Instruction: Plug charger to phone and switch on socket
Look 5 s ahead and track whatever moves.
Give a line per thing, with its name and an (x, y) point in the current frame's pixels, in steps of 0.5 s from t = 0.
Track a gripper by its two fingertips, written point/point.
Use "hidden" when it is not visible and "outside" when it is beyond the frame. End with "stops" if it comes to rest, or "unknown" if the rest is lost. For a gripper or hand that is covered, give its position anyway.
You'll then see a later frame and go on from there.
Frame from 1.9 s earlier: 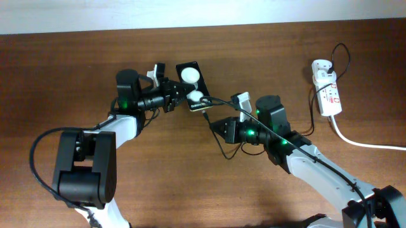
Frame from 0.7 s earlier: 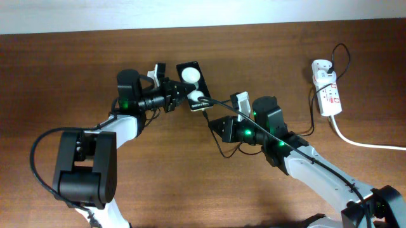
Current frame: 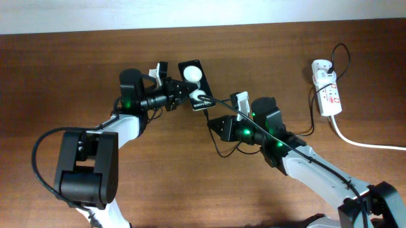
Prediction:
black smartphone: (197, 85) (198, 85) (198, 93) (197, 101) (196, 107) (193, 110) stops
robot's left gripper: (197, 88)/(197, 87) (199, 89)/(199, 88) (203, 95)/(204, 95) (199, 106)/(199, 106) (194, 110)/(197, 108) (179, 120)/(200, 107) (157, 111)/(182, 101) (151, 104)/(179, 97) stops
robot's right gripper: (209, 122)/(209, 122) (209, 125)/(209, 125) (216, 125)/(230, 122) (232, 139)/(253, 134) (232, 140)/(253, 136) (233, 145)/(255, 141) (253, 121)/(278, 122) (308, 101)/(332, 114) (326, 86)/(326, 87) (336, 71)/(336, 71) (341, 83)/(341, 83)

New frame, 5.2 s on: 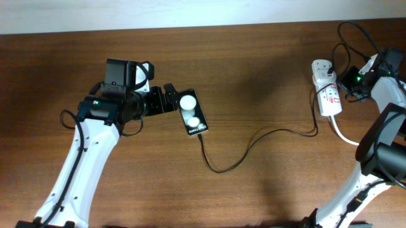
robot's left gripper: (151, 104)/(179, 97) (151, 104)/(179, 97) (151, 104)/(179, 97) (151, 104)/(179, 97) (151, 104)/(179, 97) (151, 104)/(179, 97) (151, 104)/(179, 97) (151, 104)/(179, 97) (151, 104)/(179, 97) (150, 106)/(179, 99) (103, 126)/(140, 122)
robot's right gripper: (340, 83)/(340, 83) (334, 84)/(334, 84) (333, 85)/(333, 85) (333, 86)/(333, 86) (330, 86)/(330, 86) (328, 100)/(328, 100) (318, 81)/(318, 81) (250, 98)/(283, 93) stops

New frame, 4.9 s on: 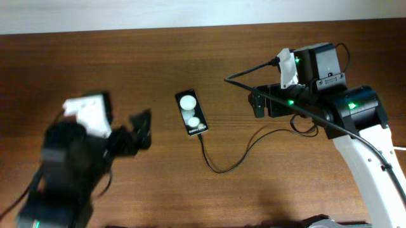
robot's left gripper: (114, 113)/(150, 109) (95, 136)/(134, 132) (111, 141)/(144, 139) (95, 142)/(129, 137) (103, 147)/(135, 142) stops
robot's right gripper: (250, 98)/(283, 93) (250, 98)/(283, 93) (250, 98)/(283, 93) (250, 98)/(283, 93) (250, 98)/(283, 93) (250, 98)/(283, 93) (253, 97)/(287, 92) (267, 107)/(304, 100) (275, 149)/(307, 143) (276, 140)/(309, 134) (274, 139)/(306, 133)

